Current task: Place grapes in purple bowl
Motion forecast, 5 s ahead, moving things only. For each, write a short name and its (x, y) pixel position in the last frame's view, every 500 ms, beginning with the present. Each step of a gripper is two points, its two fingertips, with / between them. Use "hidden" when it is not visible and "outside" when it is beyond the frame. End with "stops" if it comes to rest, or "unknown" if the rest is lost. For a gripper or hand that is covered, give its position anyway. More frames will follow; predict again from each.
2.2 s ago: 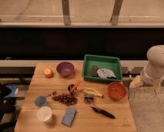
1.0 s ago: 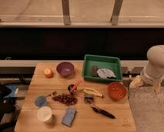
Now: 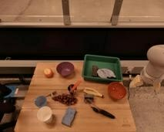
robot's right gripper: (134, 87)/(157, 90) (123, 81)/(145, 82) (101, 80)/(121, 76) (95, 81)/(114, 75) (89, 83)/(108, 76) (72, 90)/(89, 80) (67, 96)/(82, 86) (65, 97)/(80, 86) (64, 99)/(79, 88) (63, 101)/(78, 91) (64, 102)/(78, 93)

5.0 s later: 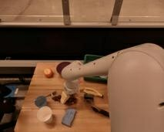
bunch of red grapes: (66, 99) (65, 99) (64, 100) (64, 100) (65, 98) (67, 94) (69, 88) (69, 78) (70, 68) (69, 66) (67, 65)
orange spoon: (76, 86) hidden hidden hidden hidden hidden hidden hidden (69, 86) stops
robot's right gripper: (64, 102)/(78, 93) (60, 104)/(73, 95) (59, 104)/(73, 95) (61, 106)/(69, 100) (65, 102)/(66, 102) (67, 98)/(68, 97) (69, 88)/(70, 87) (73, 75)/(74, 75) (70, 68)/(71, 68) (70, 66)/(71, 66) (69, 64)/(69, 64)

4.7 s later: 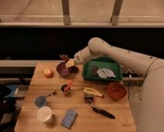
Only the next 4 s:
bunch of red grapes: (70, 65) (66, 64) (64, 64) stops
robot's right gripper: (70, 65)/(71, 65) (67, 65)/(67, 64) (65, 64)/(66, 64) (60, 63)/(62, 62) (58, 63)/(63, 61) (58, 63)/(63, 61) (58, 63)/(63, 61) (60, 61)/(62, 60) (57, 62)/(65, 60)

